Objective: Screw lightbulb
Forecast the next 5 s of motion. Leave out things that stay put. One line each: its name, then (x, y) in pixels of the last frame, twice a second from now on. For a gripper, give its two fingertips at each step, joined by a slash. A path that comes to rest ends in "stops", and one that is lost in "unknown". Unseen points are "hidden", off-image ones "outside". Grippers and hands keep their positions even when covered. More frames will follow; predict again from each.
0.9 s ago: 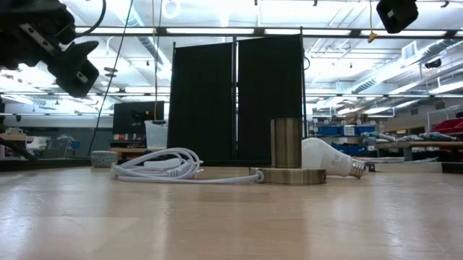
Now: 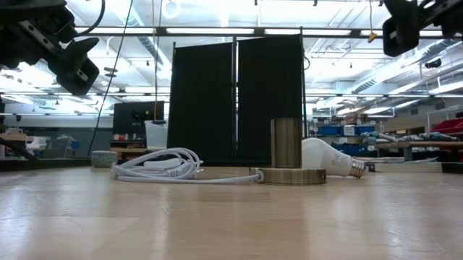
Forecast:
robot's right gripper: outside/(382, 0) outside outside/(410, 9) outside/(404, 10) stops

